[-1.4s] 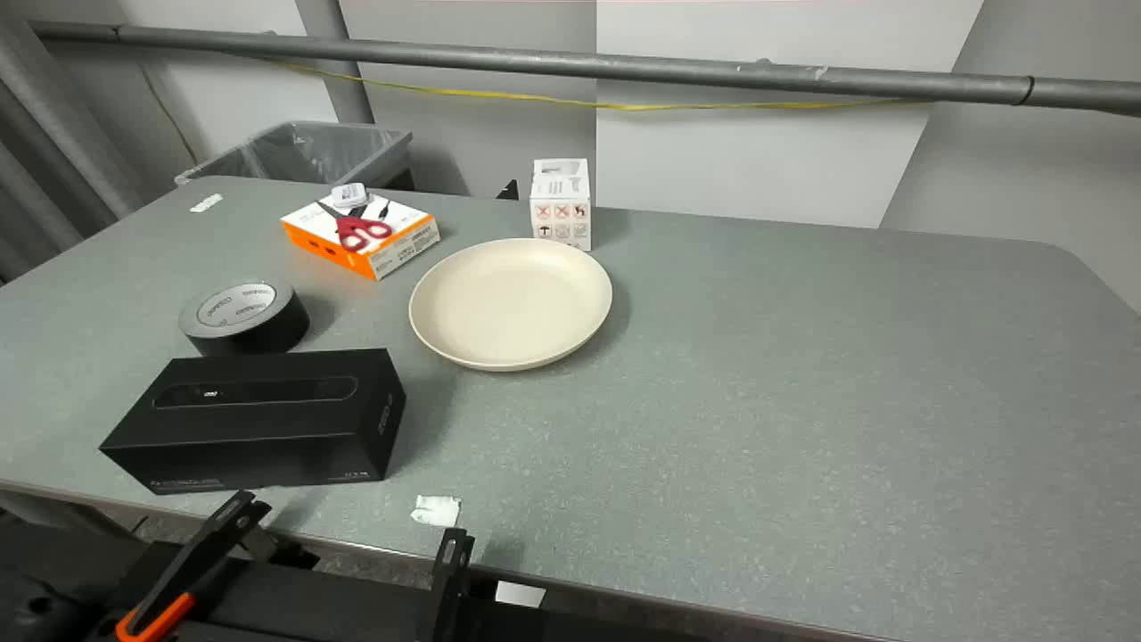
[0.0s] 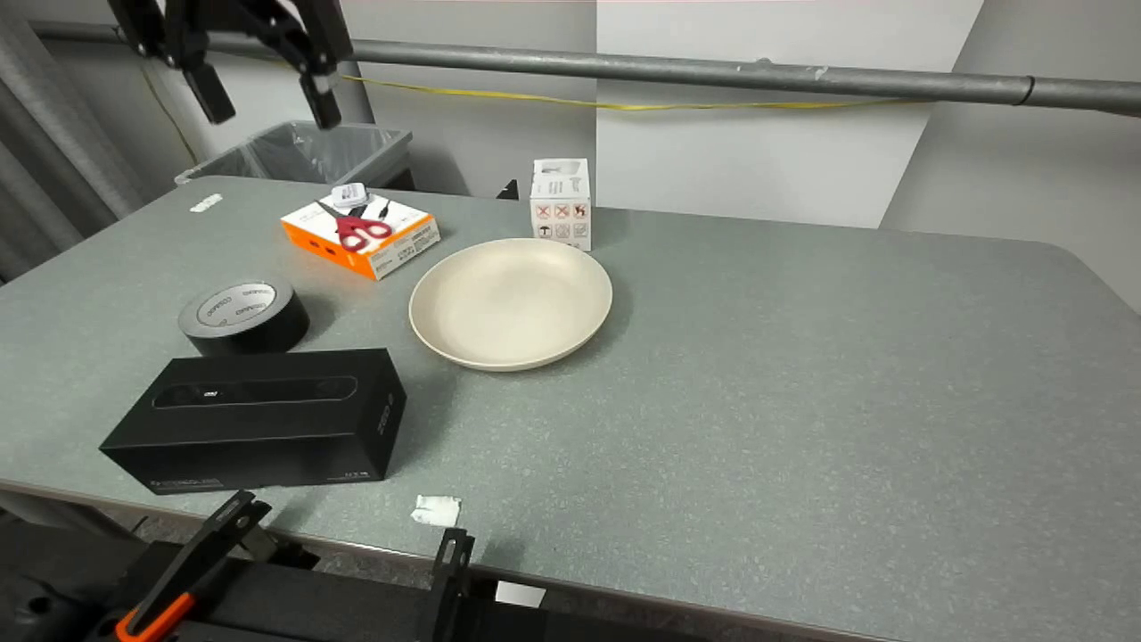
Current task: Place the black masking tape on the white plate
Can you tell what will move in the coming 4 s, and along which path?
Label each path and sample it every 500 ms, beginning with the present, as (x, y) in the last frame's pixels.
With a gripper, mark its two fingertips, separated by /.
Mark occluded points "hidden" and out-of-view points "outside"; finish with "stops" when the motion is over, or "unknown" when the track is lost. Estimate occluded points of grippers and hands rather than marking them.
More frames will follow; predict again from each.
black tape roll: (244, 319) (244, 319) (245, 319) (248, 314) (252, 309) (271, 287) (370, 230) (477, 265) (499, 296)
robot gripper: (221, 118)/(330, 123) (228, 160)/(329, 166) (236, 201)/(327, 208) (251, 235)/(317, 241) (266, 269)/(307, 273) (295, 279)/(316, 283) (394, 226)/(412, 232) (496, 266)/(511, 275) (515, 298)/(530, 309)

